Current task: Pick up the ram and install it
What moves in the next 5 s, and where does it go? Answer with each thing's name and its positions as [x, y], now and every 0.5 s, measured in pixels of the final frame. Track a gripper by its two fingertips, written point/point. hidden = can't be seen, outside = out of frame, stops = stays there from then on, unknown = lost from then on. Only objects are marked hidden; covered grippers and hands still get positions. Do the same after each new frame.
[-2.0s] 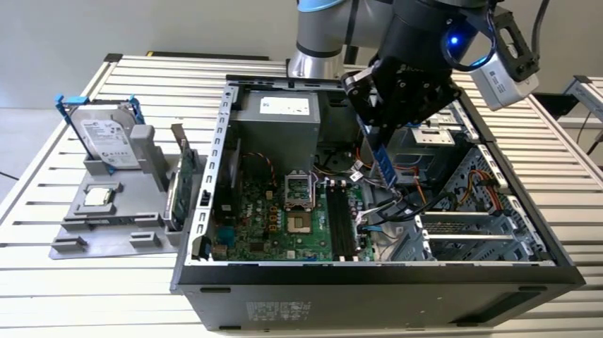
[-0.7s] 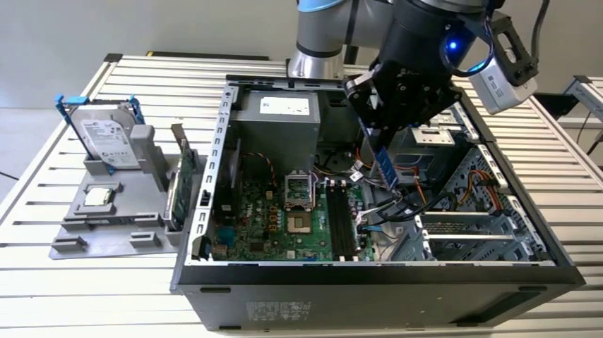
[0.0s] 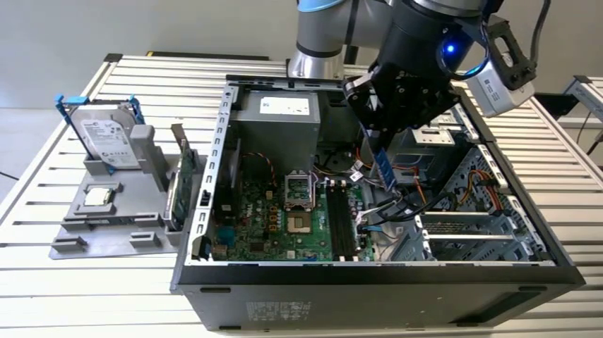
blue RAM stick: [377, 153] [376, 155] [376, 156] [376, 158] [375, 159] [375, 161] [374, 162] [374, 164] stops
gripper: [377, 147]/[377, 147] [377, 149]/[377, 149] [376, 150]/[376, 150] [376, 151]/[376, 151] [375, 153]/[375, 153] [375, 154]/[375, 154] [374, 156]/[374, 156] [374, 157]/[374, 157] stops

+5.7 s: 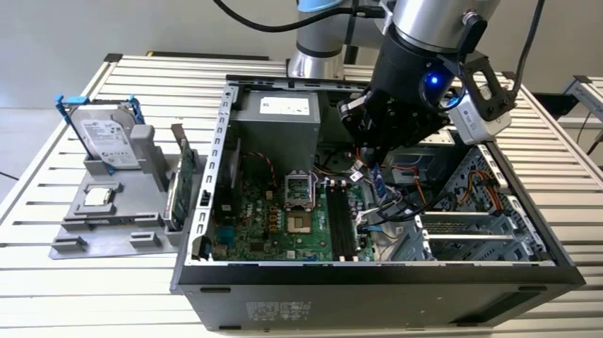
gripper: [373, 162]/[373, 162] [372, 163]/[372, 163] [372, 165]/[372, 165] [371, 166]/[371, 166] [371, 167]/[371, 167] [371, 169]/[371, 169] [370, 170]/[370, 170] stops

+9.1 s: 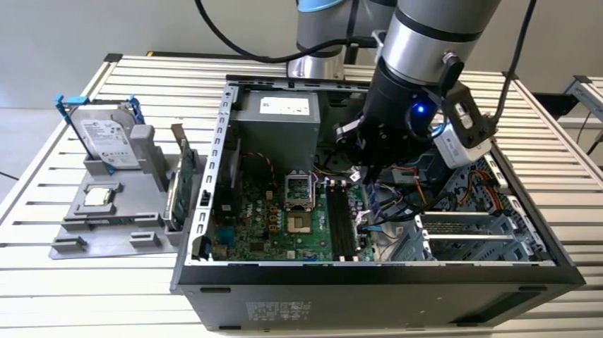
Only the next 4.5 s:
blue RAM stick: [369, 185] [369, 186] [368, 187] [367, 190] [367, 191] [366, 193] [366, 195] [365, 197] stops
gripper: [368, 179]/[368, 179] [368, 179]/[368, 179] [367, 181]/[367, 181] [366, 183]/[366, 183] [365, 185]/[365, 185] [365, 187]/[365, 187] [364, 188]/[364, 188] [363, 189]/[363, 189] stops

